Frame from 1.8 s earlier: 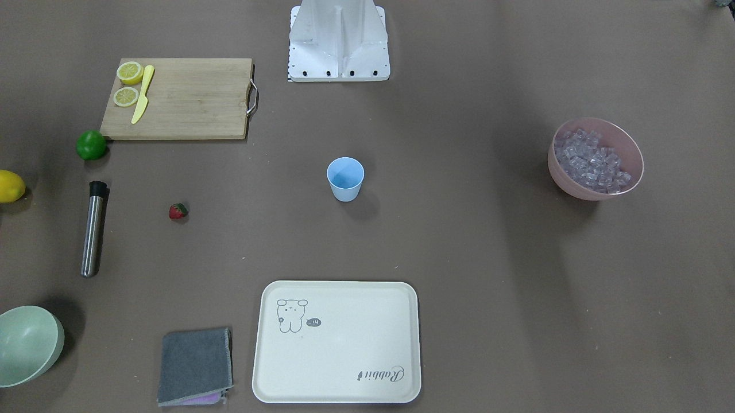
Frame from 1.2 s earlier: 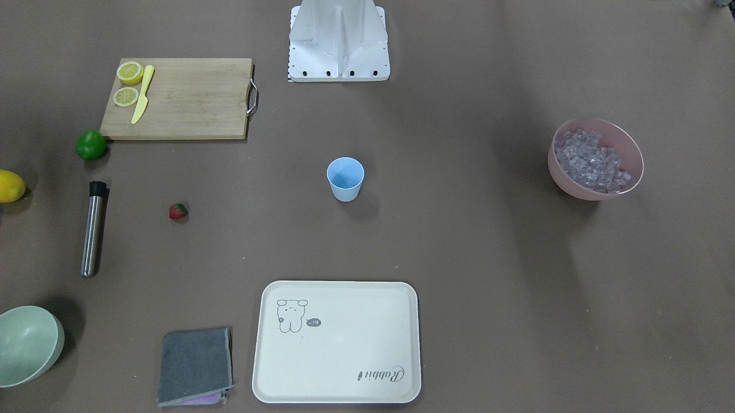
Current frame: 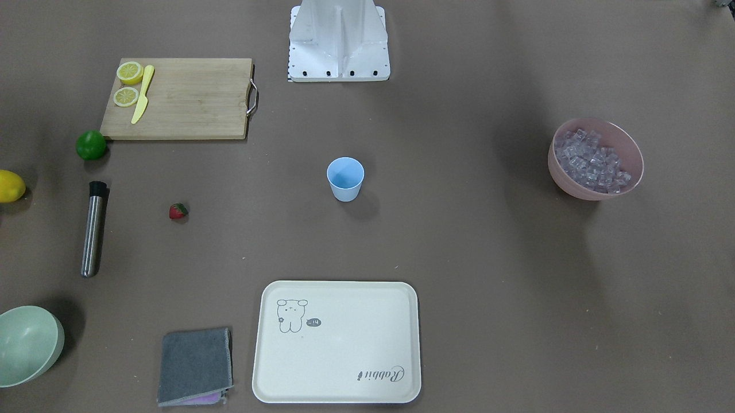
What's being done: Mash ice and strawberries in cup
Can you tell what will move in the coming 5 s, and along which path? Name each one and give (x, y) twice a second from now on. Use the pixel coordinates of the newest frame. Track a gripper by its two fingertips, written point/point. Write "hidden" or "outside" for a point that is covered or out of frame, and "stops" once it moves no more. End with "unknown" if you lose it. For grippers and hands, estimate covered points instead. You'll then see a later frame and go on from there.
clear ice cube: (580, 162) (580, 162) (580, 162) (580, 162) (580, 162) (580, 162) (580, 162) (580, 162) (580, 162) (580, 162) (569, 172)
robot's left gripper: outside outside outside (710, 208)/(668, 195) (622, 181)/(585, 157) (618, 169)/(586, 141) (602, 174)/(573, 144) (597, 178)/(570, 148) (591, 175)/(566, 146) (586, 171)/(572, 155) (587, 172)/(574, 157)

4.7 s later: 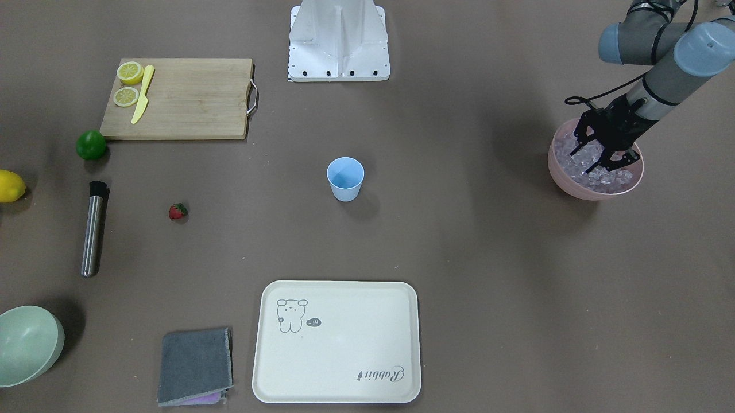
clear ice cube: (580, 162) (563, 177) (546, 191) (502, 192) (435, 180) (382, 172) (358, 170) (343, 172) (343, 178) (343, 183) (343, 184)
robot's left gripper: (586, 170)/(573, 156) (589, 175)/(575, 159) (573, 199)/(556, 182) (506, 205)/(488, 188) (434, 191)/(417, 174) (382, 179)/(365, 164) (357, 177)/(340, 162) (351, 177)/(330, 158) (362, 183)/(331, 154) (439, 209)/(407, 176) (541, 219)/(509, 185)

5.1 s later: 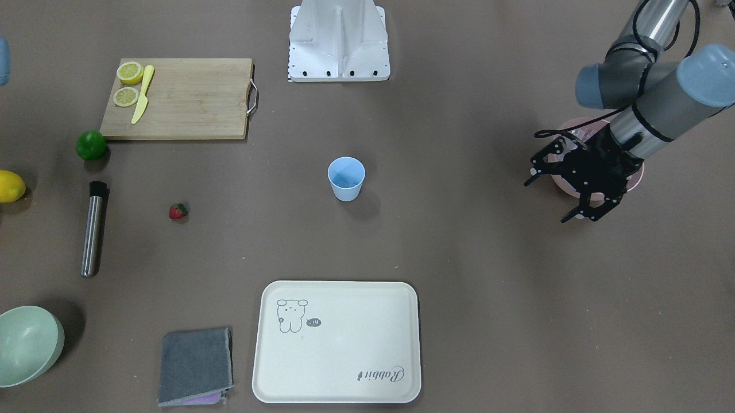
robot's left gripper: (557, 219)/(524, 186) (621, 203)/(588, 171) (624, 183)/(594, 151) (606, 177)/(583, 143) (588, 168)/(569, 135) (587, 164)/(569, 131) (589, 161)/(571, 129) (588, 160)/(571, 128) (584, 158)/(571, 135) (580, 154)/(573, 142) (592, 154)/(585, 142)
robot's right gripper: outside (6, 225)/outside stops

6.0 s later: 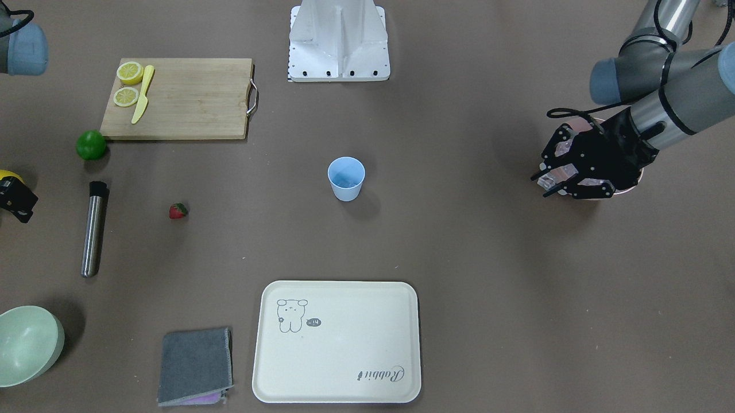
clear ice cube: (548, 182) (479, 176) (410, 169) (374, 168) (347, 169) (345, 172) (346, 175) stops
robot's left gripper: (542, 193)/(532, 179) (489, 189)/(478, 175) (410, 181)/(399, 169) (359, 172)/(348, 161) (345, 177)/(334, 166) (345, 182)/(335, 171) (349, 179)/(337, 166) (369, 175)/(340, 144) (427, 199)/(394, 168) (542, 219)/(502, 186) (667, 224)/(622, 190)
robot's right gripper: (26, 219)/outside (31, 220)/outside (33, 220)/outside (33, 220)/outside (32, 220)/outside (32, 218)/outside (33, 218)/outside (35, 218)/outside (41, 216)/outside (60, 207)/(2, 203) (107, 200)/(51, 200)

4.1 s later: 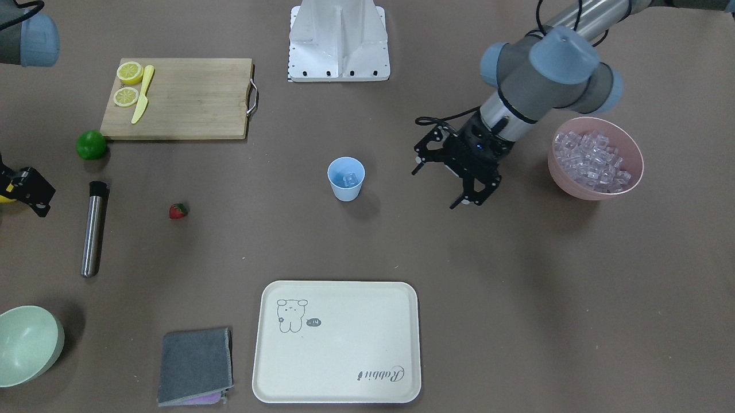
robot's left gripper: (450, 206)/(416, 175) (576, 220)/(535, 187) (700, 225)/(651, 190) outside outside outside stops
robot's right gripper: (44, 214)/outside (71, 206)/(13, 203) (121, 198)/(66, 200) (174, 189)/(124, 189) (192, 194)/(147, 186) (199, 198)/(158, 185) (193, 216)/(154, 201) (187, 220)/(155, 203) (190, 216)/(163, 201) (183, 215)/(171, 208) (184, 217)/(171, 211)

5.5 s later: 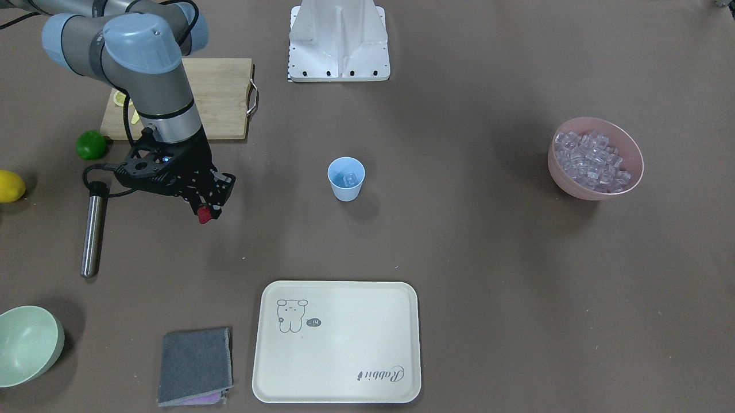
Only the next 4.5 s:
red strawberry: (206, 215) (257, 190) (306, 167) (319, 167) (332, 166) (340, 168) (339, 175) (339, 182) stops
robot's right gripper: (219, 216)/(203, 213) (272, 195)/(255, 196) (315, 166)/(300, 170) (328, 156)/(314, 162) (337, 160)/(323, 166) (351, 165)/(338, 171) (356, 164)/(341, 171) (365, 156)/(327, 174) (327, 172)/(284, 189) (226, 207)/(180, 214)

